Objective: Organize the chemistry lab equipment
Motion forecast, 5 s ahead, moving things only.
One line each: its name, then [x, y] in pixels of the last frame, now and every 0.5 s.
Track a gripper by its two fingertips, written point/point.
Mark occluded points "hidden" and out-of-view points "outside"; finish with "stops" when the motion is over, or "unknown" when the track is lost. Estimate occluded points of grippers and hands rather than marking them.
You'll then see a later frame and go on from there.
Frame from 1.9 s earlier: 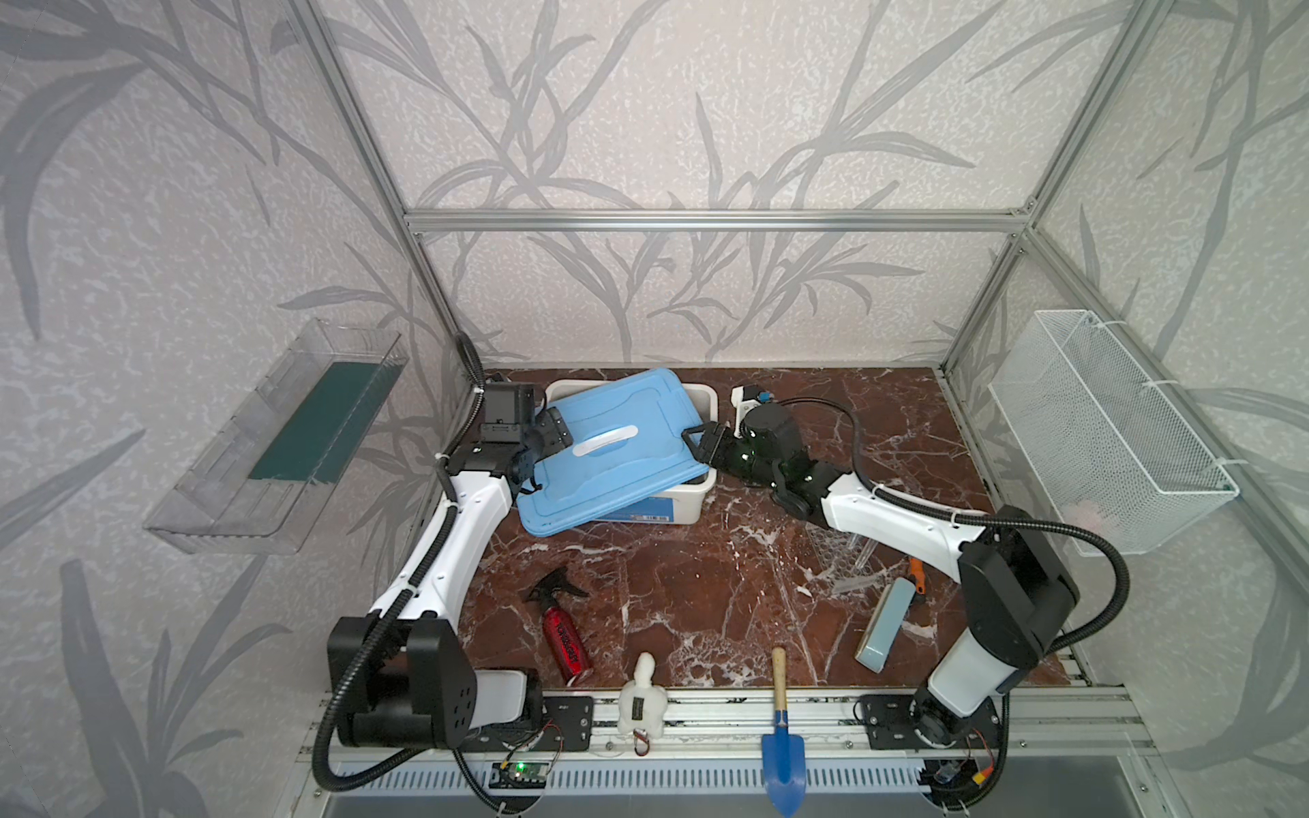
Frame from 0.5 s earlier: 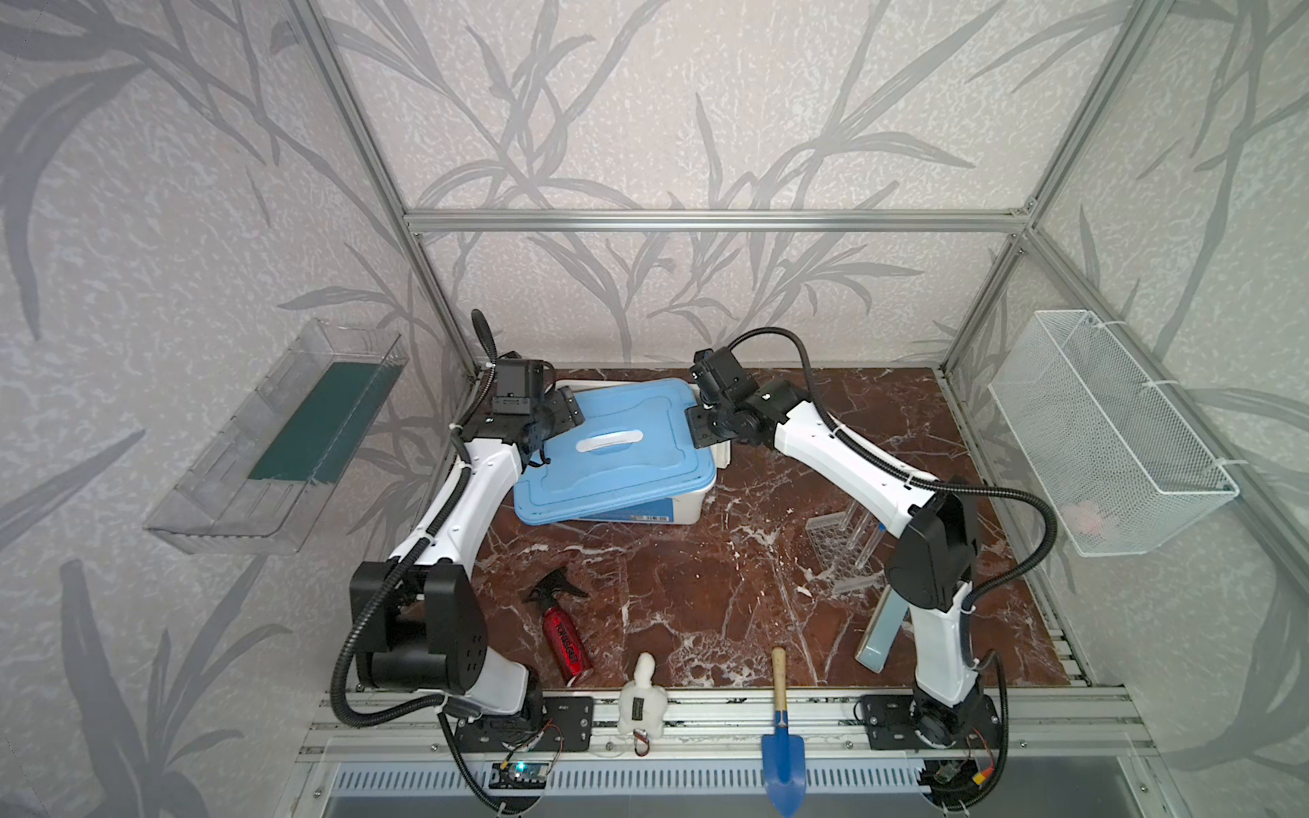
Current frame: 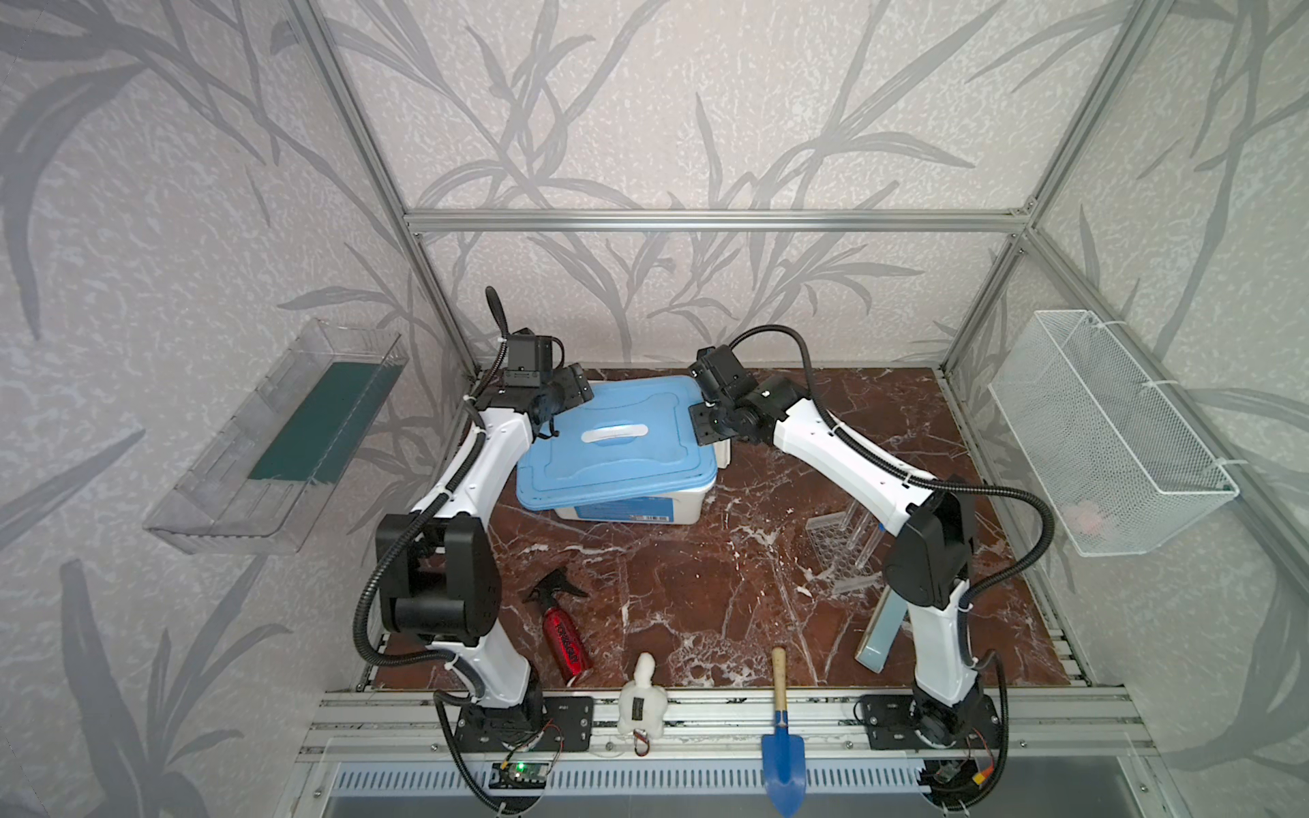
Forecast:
blue lid with white handle: [616, 442] [622, 434] [626, 434] [630, 434] [630, 434] [625, 434] [627, 432] [643, 429] [663, 430] [671, 431] [676, 431]
white storage bin: [630, 460] [630, 460] [632, 460] [633, 460] [632, 460] [629, 460] [631, 458] [646, 456] [665, 457] [673, 458] [678, 458]
robot's left gripper: [543, 398]/[582, 382] [556, 378]/[595, 364] [532, 375]/[579, 363] [527, 444]/[569, 431] [539, 422]/[571, 412] [528, 428]/[560, 415] [522, 427]/[568, 407] [546, 423]/[583, 404] [564, 429]/[593, 418] [590, 425]/[614, 420] [594, 424]/[619, 420]
robot's right gripper: [699, 422]/[729, 414] [706, 416]/[731, 410] [708, 416]/[727, 412] [712, 420]/[730, 416] [711, 426]/[728, 423] [702, 428]/[718, 426] [707, 423]/[724, 421] [716, 420]/[733, 418] [733, 412]/[749, 411] [741, 411]/[757, 410] [735, 406]/[764, 406]

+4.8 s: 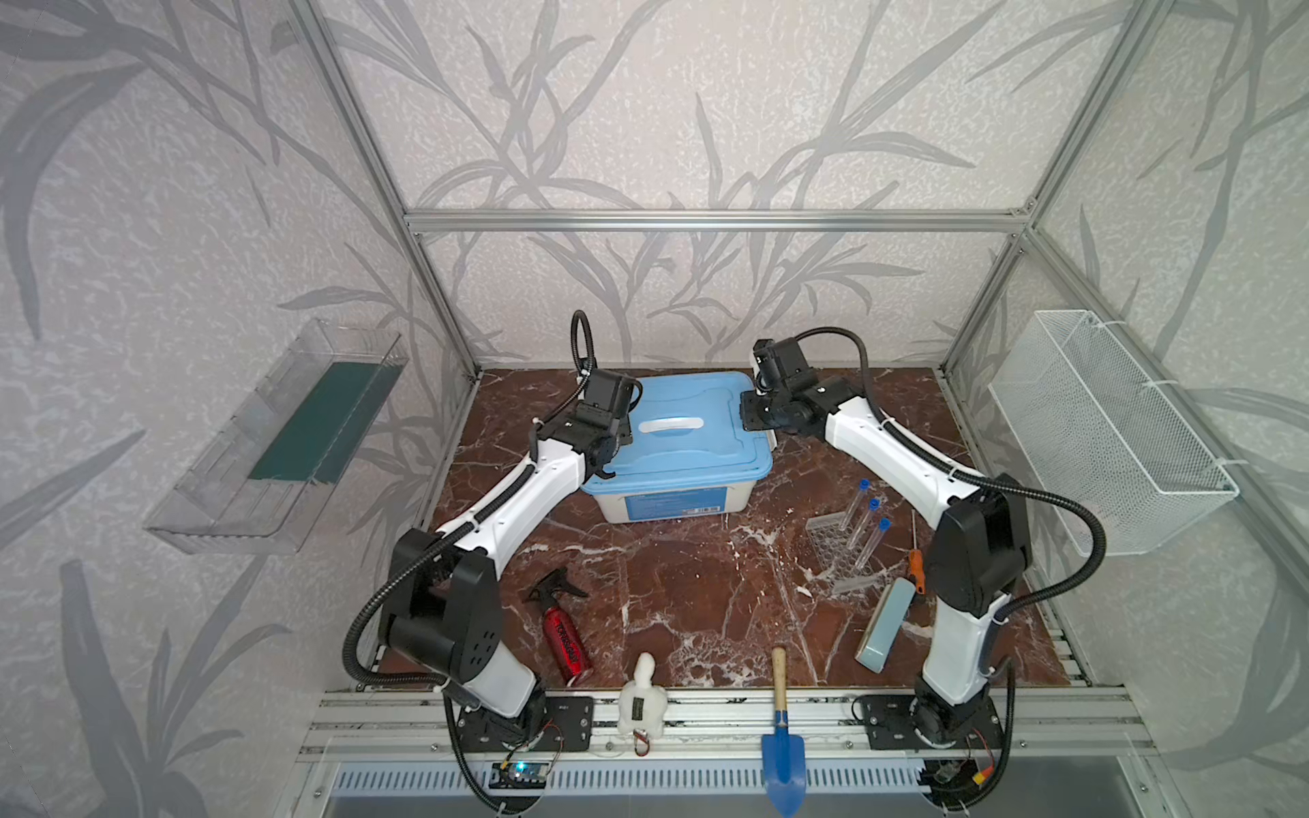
blue lid with white handle: [673, 431] [682, 430] [689, 430] [685, 431] [693, 433] [703, 434] stops
white storage bin: [675, 458] [683, 457] [689, 456] [685, 458] [693, 458] [703, 460] stops
robot's left gripper: [589, 424]/[614, 420] [604, 423]/[628, 419] [604, 423]/[629, 419] [604, 417]/[628, 412] [606, 414]/[633, 410] [565, 398]/[605, 388] [510, 448]/[563, 437] [489, 474]/[540, 465] [490, 491]/[539, 476] [502, 475]/[550, 462] [515, 474]/[563, 467]
robot's right gripper: [739, 412]/[758, 410] [743, 418]/[787, 419] [744, 428]/[779, 433] [744, 433]/[775, 430] [739, 426]/[774, 420] [810, 388]/[857, 388] [866, 432]/[921, 439] [883, 445]/[935, 457] [881, 472]/[931, 484] [870, 479]/[920, 489] [857, 471]/[907, 473]

